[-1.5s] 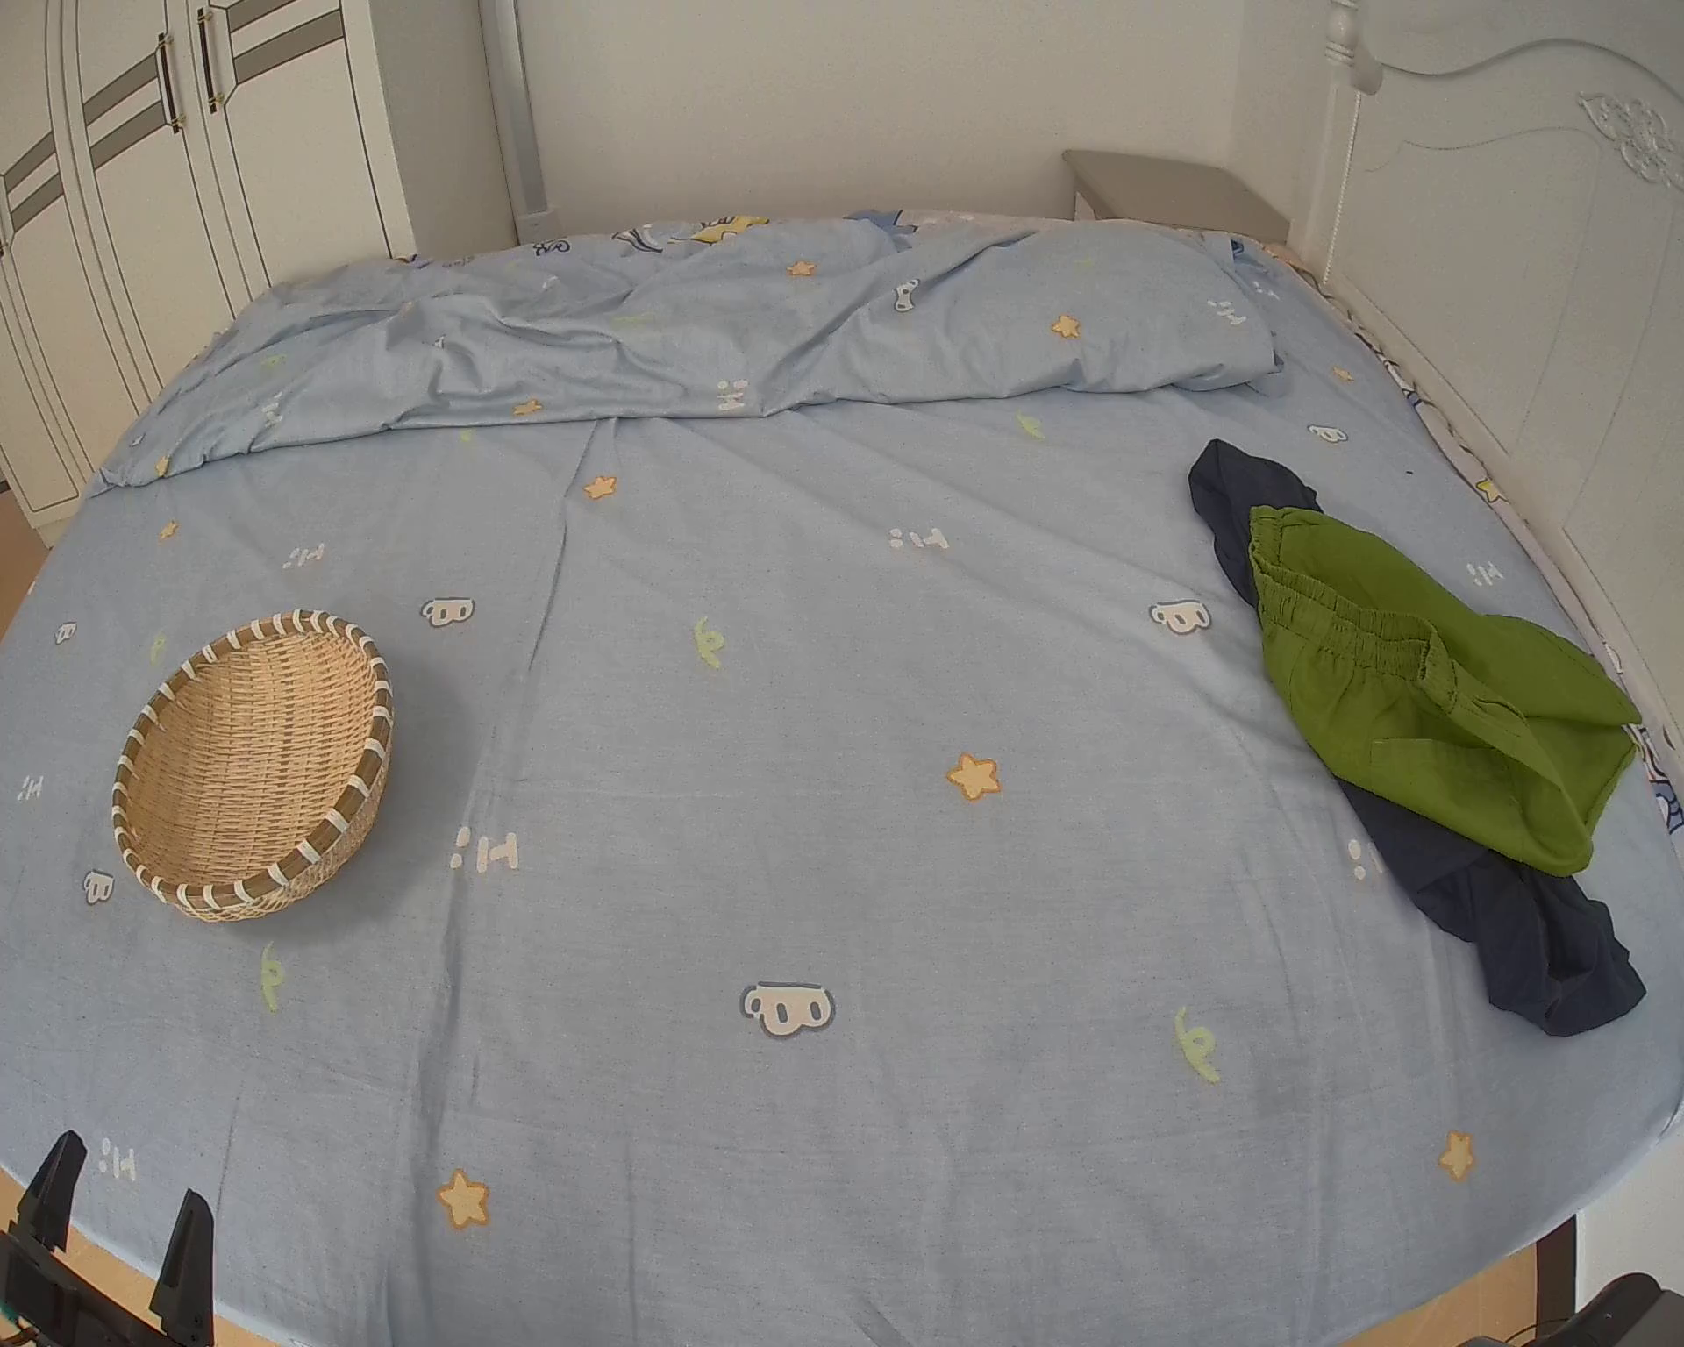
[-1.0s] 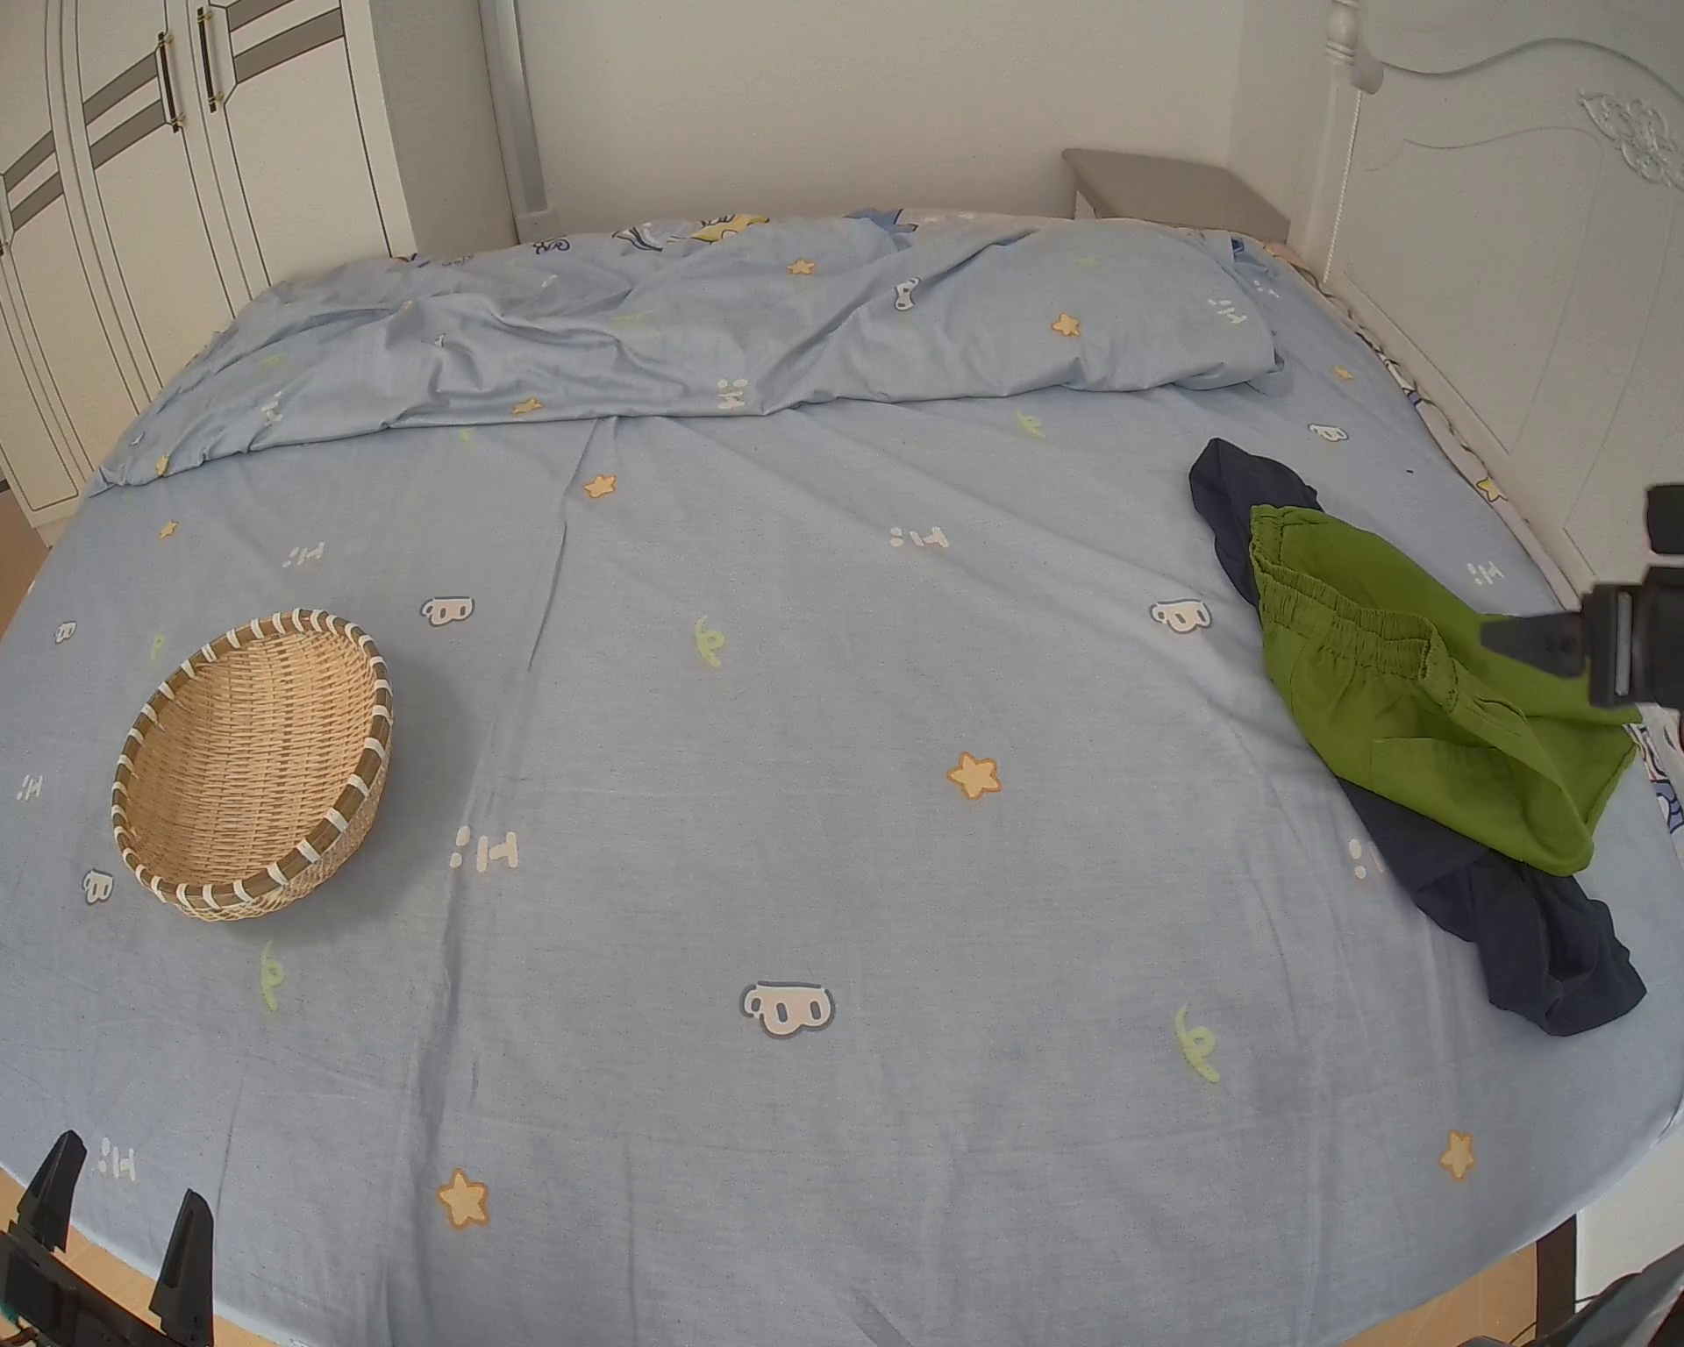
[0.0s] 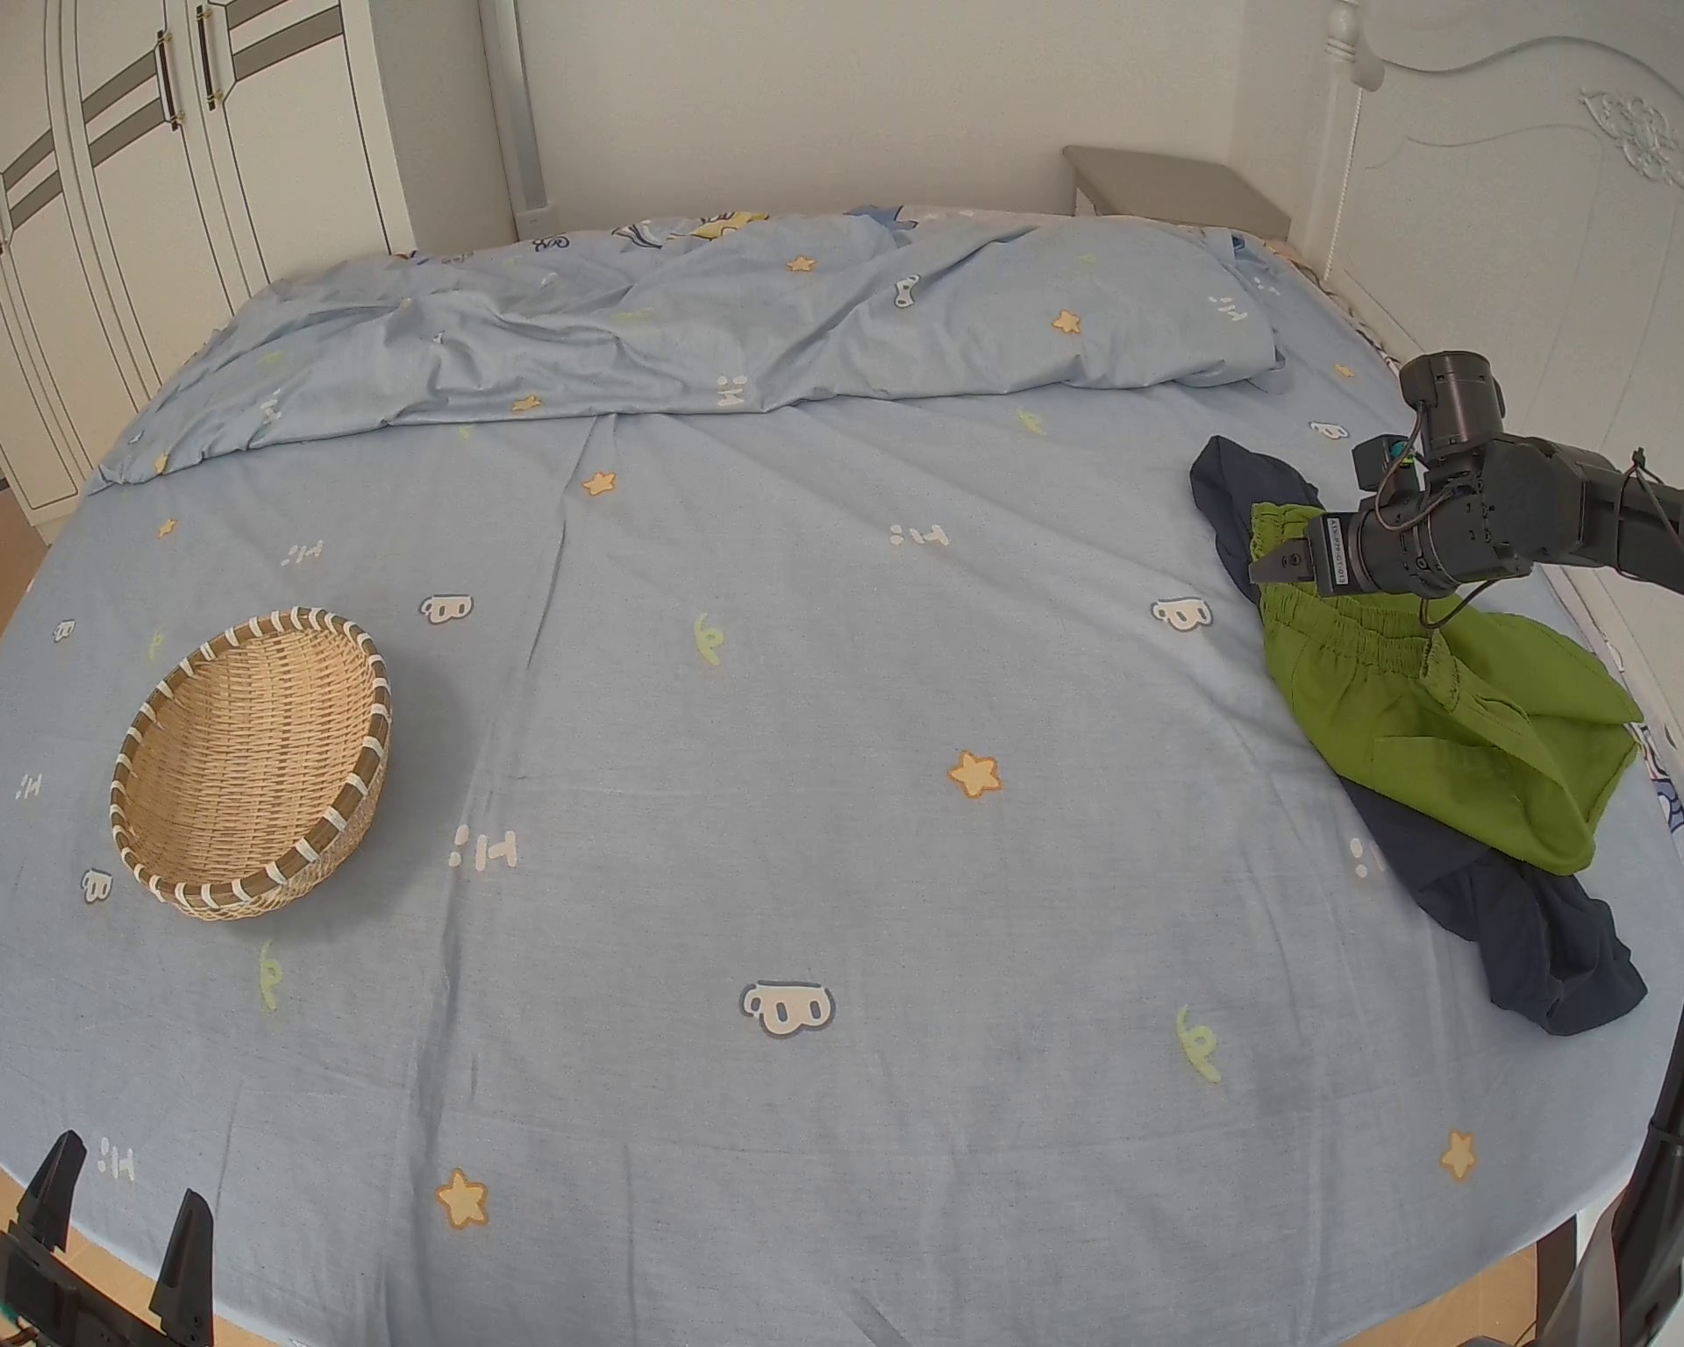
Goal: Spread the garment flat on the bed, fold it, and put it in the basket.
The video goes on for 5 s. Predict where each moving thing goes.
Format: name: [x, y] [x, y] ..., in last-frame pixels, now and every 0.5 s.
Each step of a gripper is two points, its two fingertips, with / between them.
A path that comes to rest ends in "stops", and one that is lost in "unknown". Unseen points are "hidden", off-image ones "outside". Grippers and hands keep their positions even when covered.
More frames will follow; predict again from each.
green shorts: [1434, 689] [1434, 689] [1434, 689] [1434, 689] [1434, 689] [1432, 689] [1442, 698] [1367, 718] [1233, 743] [1100, 768] [1015, 882]
robot's right gripper: [1250, 578]/[1342, 569] [1242, 629]/[1331, 619] [1241, 527]/[1332, 519] [1246, 546]/[1335, 538] [1219, 600]/[1307, 589] [1230, 605]/[1289, 597] [1264, 618]/[1274, 617] [1324, 553]/[1335, 556] [1218, 467]/[1232, 477] [897, 397]/[918, 413] [602, 631]/[770, 687]

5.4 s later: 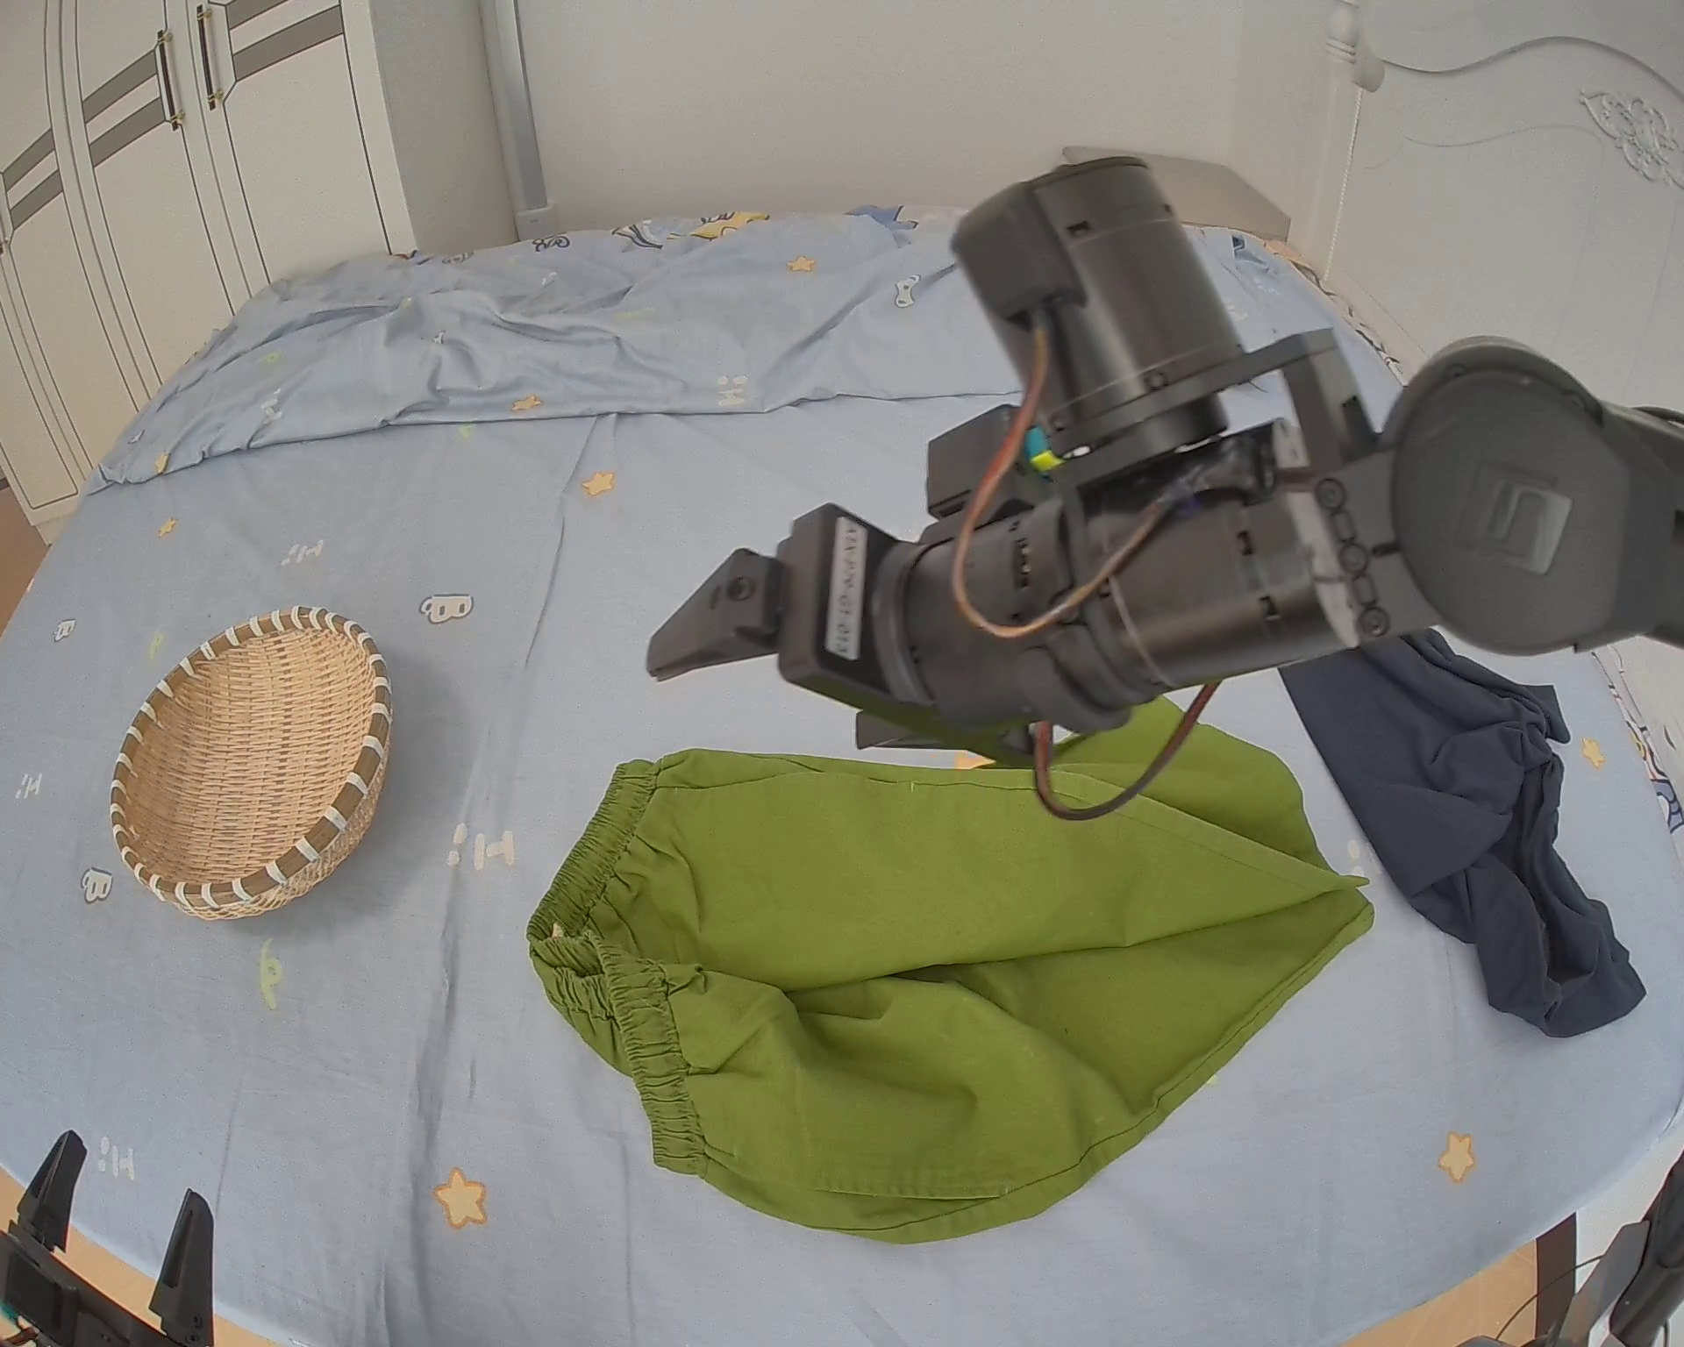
robot's left gripper: [71, 1126]/[188, 1189] [71, 1126]/[189, 1190] [21, 1083]/[119, 1163] [225, 1044]/[291, 1151] [520, 1066]/[596, 1146] [671, 1210]/[739, 1274] [661, 1182]/[732, 1231] [675, 1152]/[744, 1193] [677, 1159]/[748, 1197] [679, 1116]/[751, 1154] [694, 1147]/[701, 1151]
robot's right gripper: [656, 658]/[854, 724] [1161, 570]/[1251, 686] [1399, 631]/[1426, 736] [1412, 685]/[1440, 764] [1398, 746]/[1430, 801] [1384, 796]/[1422, 831] stops

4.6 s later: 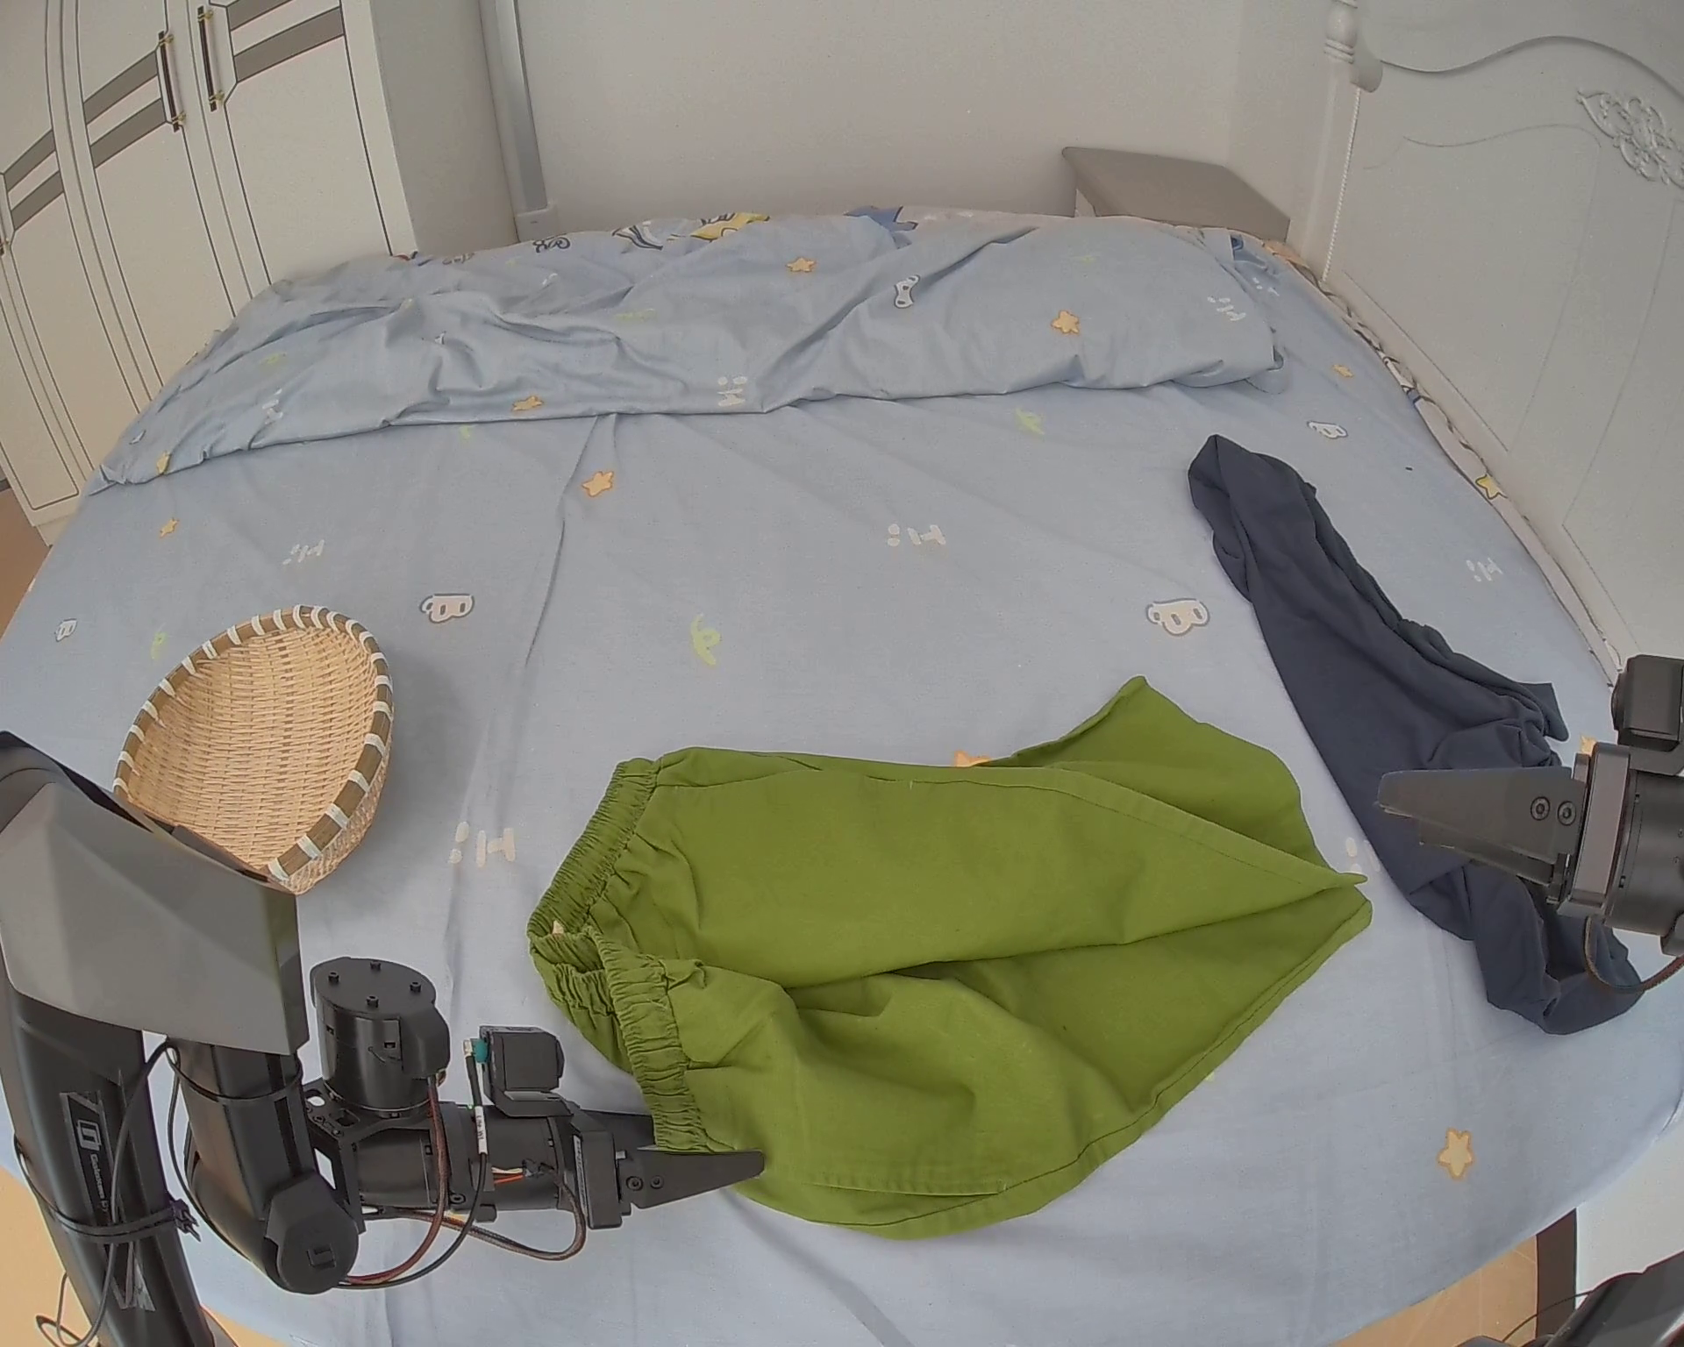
green shorts: [958, 958] [941, 967] [924, 977] [907, 985] [889, 993] [872, 1001] [868, 1002] [873, 1016] [880, 1043] [881, 1058] [874, 1073]
robot's left gripper: [676, 1115]/[743, 1149] [686, 1158]/[693, 1162] [592, 1200]/[598, 1199] [511, 1231]/[516, 1229] [475, 1217]/[481, 1215] [474, 1214]/[480, 1212] [474, 1216]/[480, 1214] [471, 1216]/[476, 1214] [460, 1221]/[466, 1218] [460, 1234]/[466, 1230] [440, 1280]/[447, 1278]
robot's right gripper: [1377, 795]/[1415, 824] [1377, 796]/[1416, 826] [1380, 846]/[1425, 870] [1332, 1014]/[1397, 1007] [1295, 1043]/[1358, 1039] [1254, 1063]/[1309, 1052] [1267, 1057]/[1286, 1054] [1293, 1078]/[1297, 1077] [1318, 1178]/[1322, 1177] [1328, 1192]/[1333, 1191] [1312, 1209]/[1316, 1209]

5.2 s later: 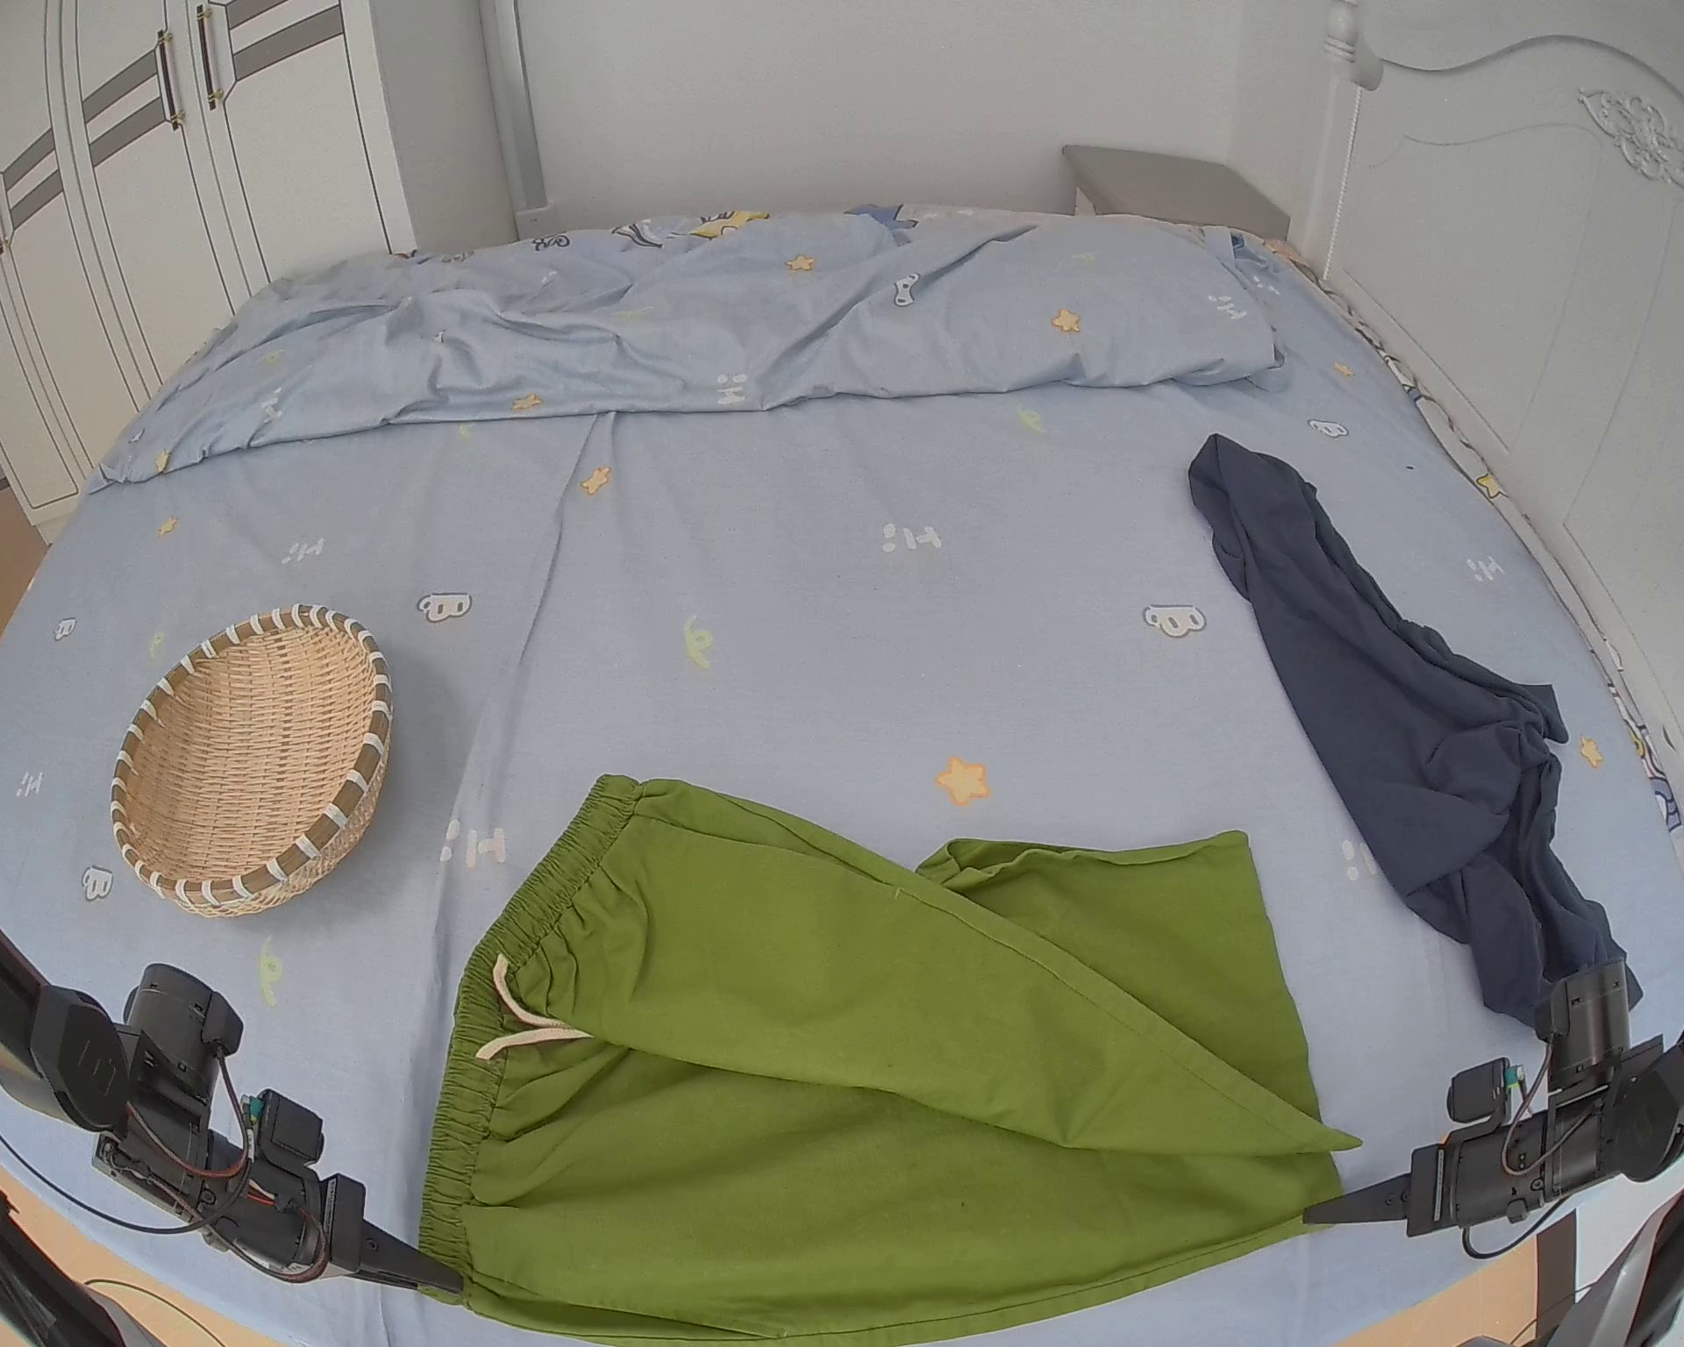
robot's left gripper: [434, 1275]/[450, 1273] [387, 1256]/[460, 1244] [348, 1050]/[420, 1037] [481, 788]/[569, 768] [570, 797]/[661, 785] [611, 802]/[617, 801] [567, 773]/[573, 771] [539, 736]/[545, 733] stops
robot's right gripper: [1301, 1216]/[1319, 1214] [1306, 1190]/[1359, 1189] [1365, 1095]/[1415, 1084] [1373, 937]/[1421, 913] [1341, 954]/[1394, 915] [1343, 952]/[1395, 914] [1342, 952]/[1395, 915] [1309, 1020]/[1365, 992] [1276, 1028]/[1334, 1002] [1257, 1041]/[1300, 1021] [1285, 1019]/[1290, 1017]

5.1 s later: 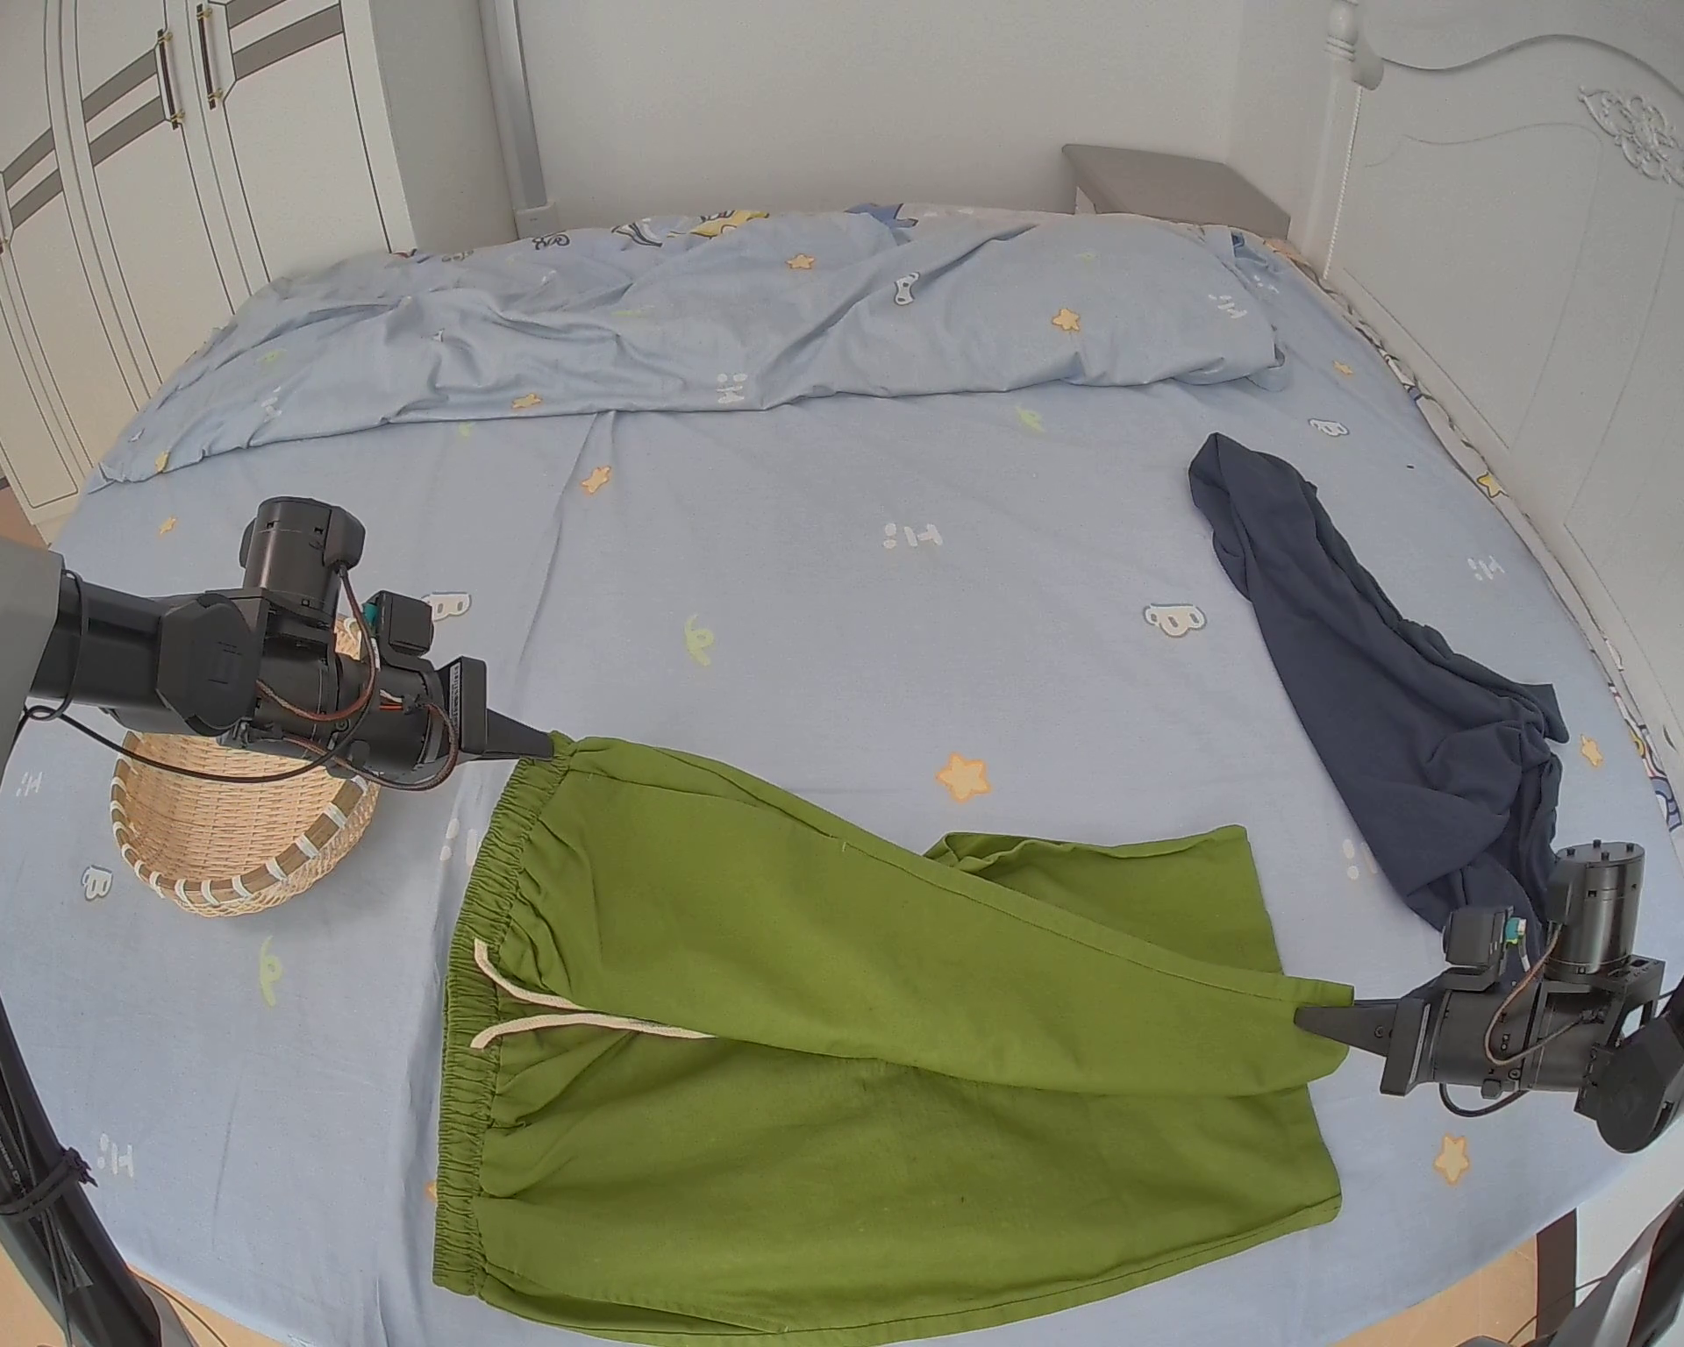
green shorts: [860, 1052] [874, 1036] [884, 1001] [885, 947] [881, 923] [881, 921] [881, 919] [883, 928] [887, 947] stops
robot's left gripper: [534, 739]/[540, 737] [523, 741]/[530, 739] [490, 703]/[496, 701] [460, 625]/[465, 622] [457, 623]/[463, 620] [456, 611]/[461, 609] [470, 615]/[475, 613] [454, 630]/[514, 606] [466, 624]/[537, 591] [435, 715]/[495, 645] [381, 727]/[431, 655]
robot's right gripper: [1289, 1017]/[1294, 1015] [1298, 1046]/[1303, 1042] [1344, 754]/[1348, 753] [1267, 592]/[1273, 593] [1209, 513]/[1215, 514] [1187, 514]/[1193, 515] [1172, 532]/[1178, 533] [1149, 552]/[1175, 557] [1142, 532]/[1219, 551] [1196, 535]/[1265, 565] [1119, 550]/[1170, 592]

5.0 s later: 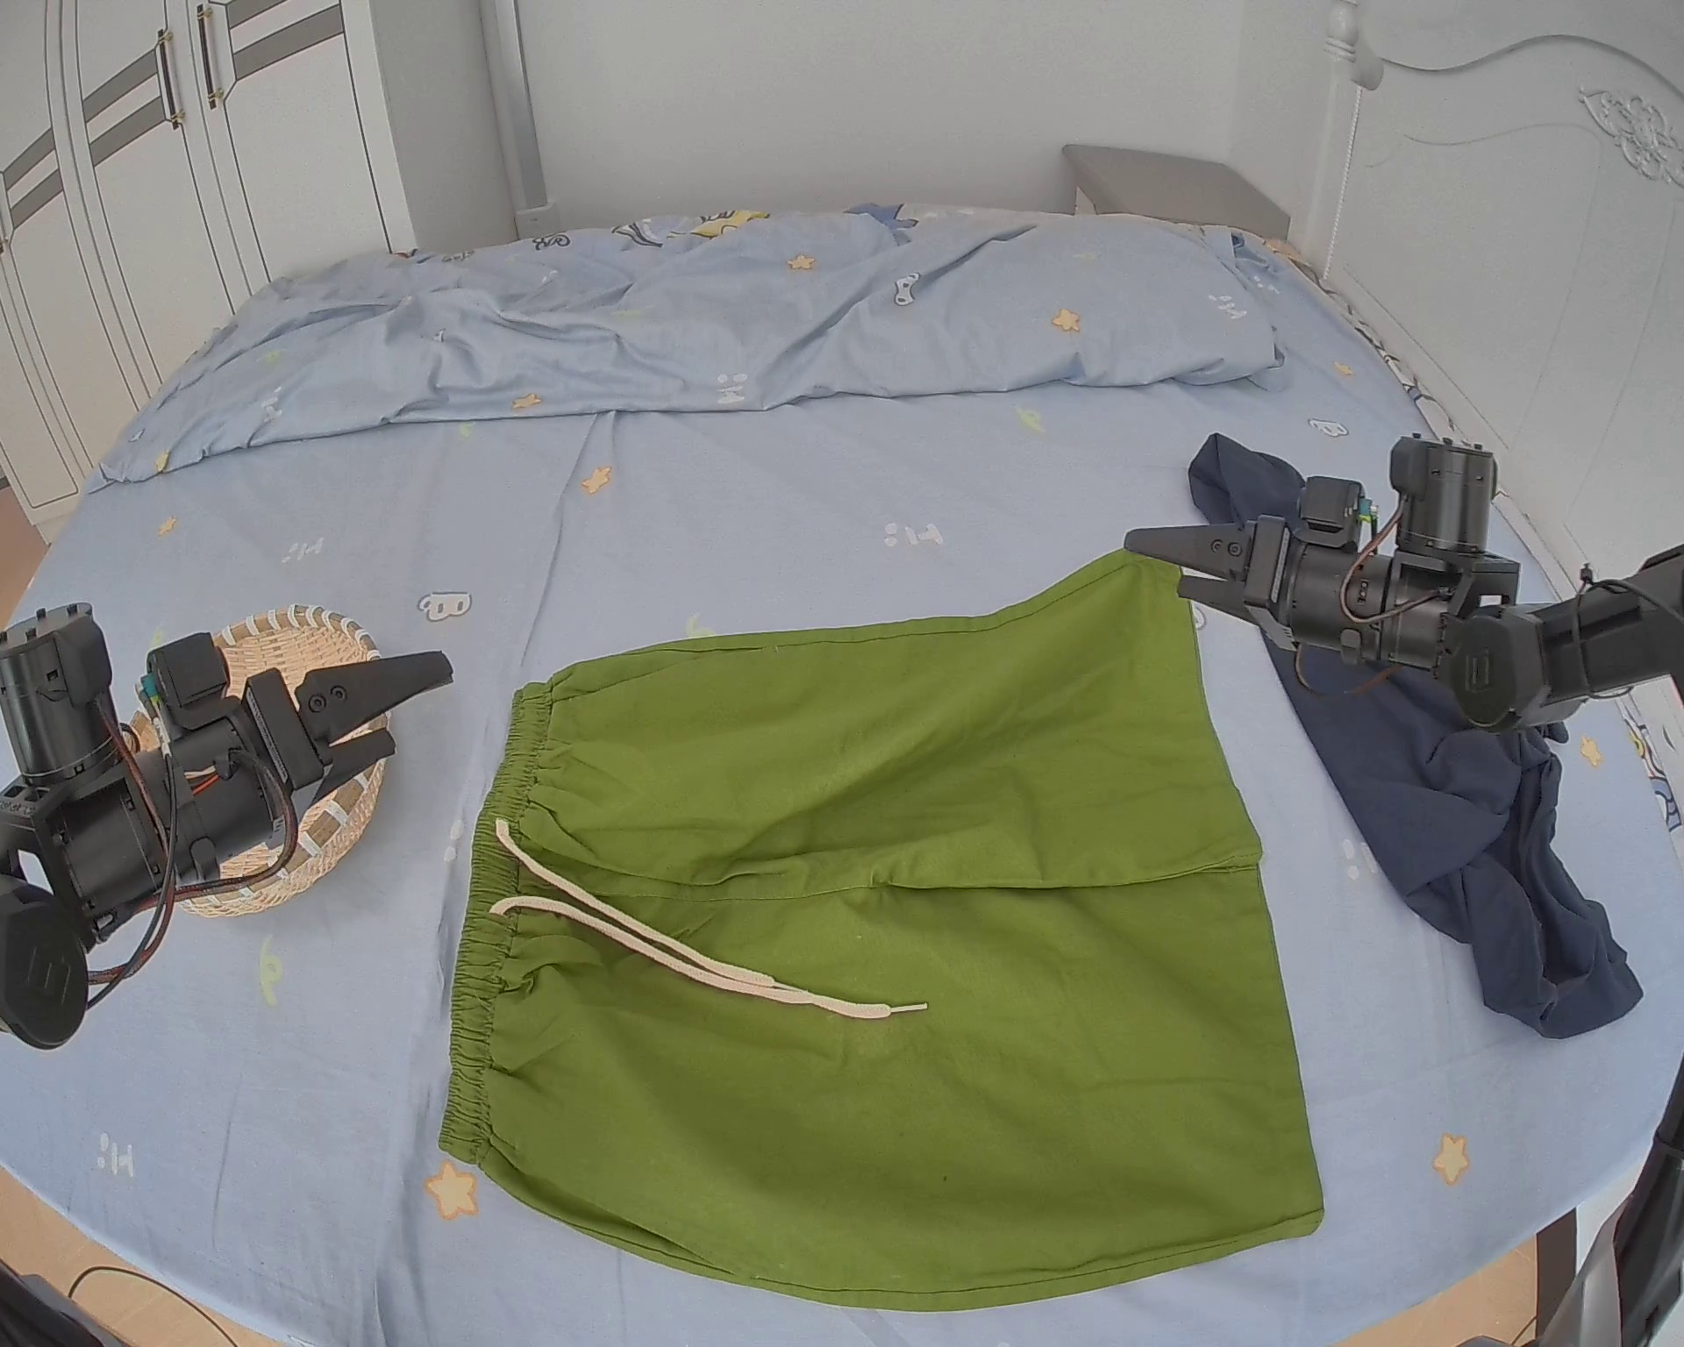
robot's left gripper: [381, 727]/[431, 655] [372, 709]/[422, 636] [372, 712]/[423, 640] [384, 761]/[436, 691] [408, 976]/[465, 925] [447, 1148]/[507, 1148] [448, 1172]/[511, 1175] [451, 1107]/[512, 1111] [486, 1121]/[491, 1120] [458, 1142]/[463, 1139] [449, 1130]/[454, 1128]
robot's right gripper: [1119, 550]/[1170, 592] [1096, 537]/[1142, 576] [1120, 571]/[1167, 611] [1210, 546]/[1256, 600] [1283, 787]/[1326, 844] [1318, 871]/[1355, 914] [1322, 873]/[1359, 916] [1323, 876]/[1360, 918] [1323, 877]/[1360, 920] [1298, 1071]/[1347, 1080] [1275, 1233]/[1334, 1218]

